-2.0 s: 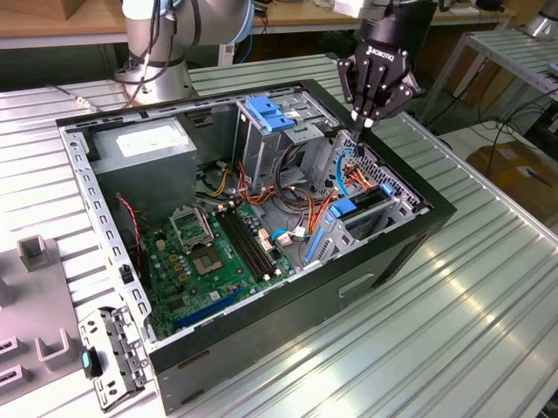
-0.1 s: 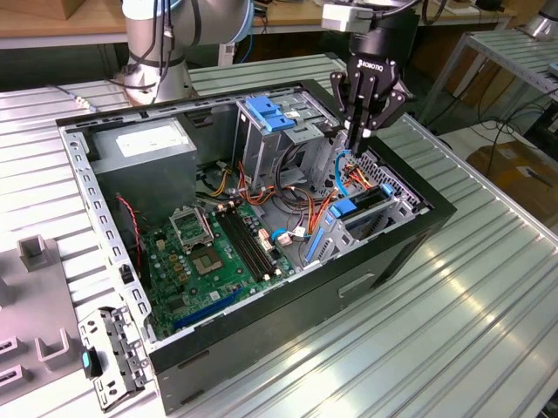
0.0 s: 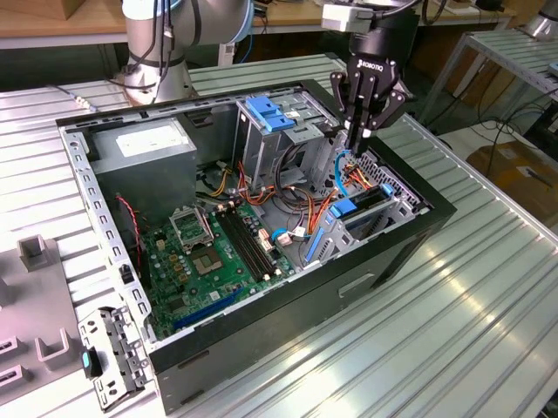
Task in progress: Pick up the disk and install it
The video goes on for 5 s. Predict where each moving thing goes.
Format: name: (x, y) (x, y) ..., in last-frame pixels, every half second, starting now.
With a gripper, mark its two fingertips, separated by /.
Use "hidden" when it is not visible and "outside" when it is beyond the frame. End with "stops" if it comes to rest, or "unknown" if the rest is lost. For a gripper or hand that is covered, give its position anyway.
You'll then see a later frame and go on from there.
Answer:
gripper: (355, 147)/(362, 150) (358, 148)/(360, 149) (359, 148)/(360, 149) (360, 149)/(363, 150) (361, 153)/(365, 155) (360, 155)/(365, 157) (360, 156)/(366, 159) (363, 159)/(366, 160) (363, 164)/(367, 166) (358, 167)/(361, 168) (358, 169)/(361, 171)

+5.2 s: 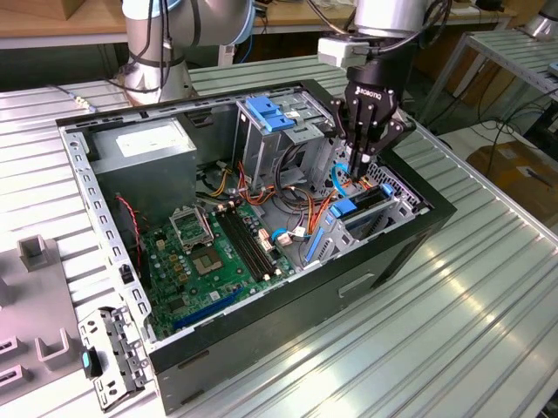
gripper: (358, 171)/(361, 173) (359, 174)/(363, 176) (361, 178)/(365, 179) (363, 180)/(366, 182) (364, 183)/(367, 185) (362, 182)/(365, 184) (361, 181)/(364, 184) (362, 180)/(365, 183) (363, 181)/(366, 183) (365, 182)/(368, 185) (367, 184)/(370, 187)

